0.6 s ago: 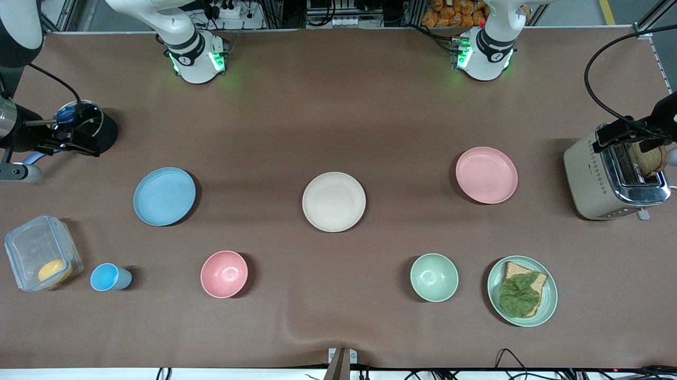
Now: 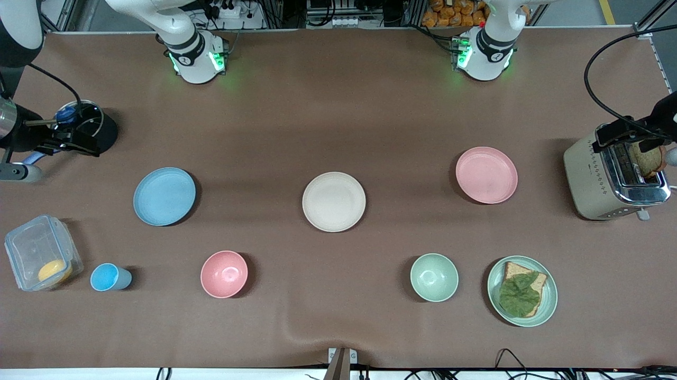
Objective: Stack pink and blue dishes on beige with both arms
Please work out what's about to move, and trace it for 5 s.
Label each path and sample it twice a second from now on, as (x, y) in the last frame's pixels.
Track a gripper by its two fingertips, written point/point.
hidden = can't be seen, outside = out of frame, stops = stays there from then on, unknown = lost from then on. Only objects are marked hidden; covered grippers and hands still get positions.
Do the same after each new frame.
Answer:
pink plate: (487, 175) (487, 175) (487, 175) (487, 175) (487, 175) (487, 175) (485, 177) (480, 181) (449, 187) (392, 194) (349, 204)
robot's left gripper: (596, 150)/(639, 149) (588, 146)/(630, 146) (573, 149)/(612, 148) (537, 165)/(569, 163) (511, 174)/(538, 175) (511, 177)/(530, 179) (509, 177)/(518, 178) (509, 180)/(510, 180) (486, 189)/(487, 190) (419, 188)/(420, 188) (377, 199)/(378, 198)
robot's right gripper: (54, 152)/(97, 153) (54, 152)/(97, 153) (47, 151)/(89, 153) (46, 160)/(85, 165) (47, 175)/(80, 180) (80, 188)/(106, 190) (114, 192)/(136, 192) (126, 194)/(145, 194) (139, 194)/(145, 194) (138, 197)/(139, 197) (129, 199)/(130, 198)

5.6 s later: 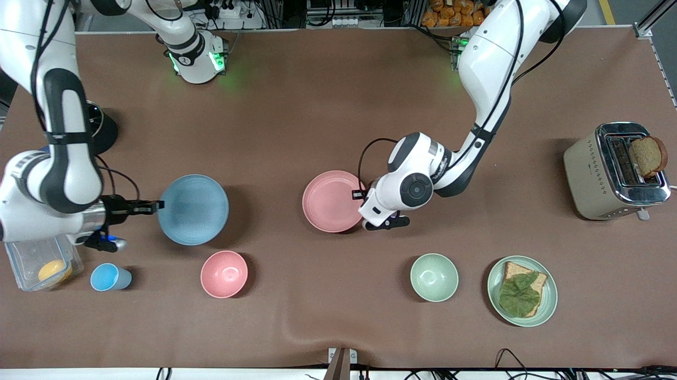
blue plate: (193, 210) (236, 211) (276, 207) (311, 202) (319, 202) (326, 202) stops
robot's left gripper: (363, 194)/(364, 194) (360, 200)/(373, 199) (397, 211)/(428, 210) (456, 217)/(489, 221) (510, 178)/(551, 183) (555, 160)/(597, 166) (569, 144)/(612, 150) stops
robot's right gripper: (161, 204)/(162, 204) (204, 203)/(205, 203) (253, 199)/(254, 199) (281, 193)/(282, 193) (288, 195)/(289, 195) (294, 196)/(296, 196) (284, 201)/(305, 203) (203, 206)/(227, 214) (121, 208)/(152, 214) (65, 197)/(97, 203) (59, 146)/(93, 151)

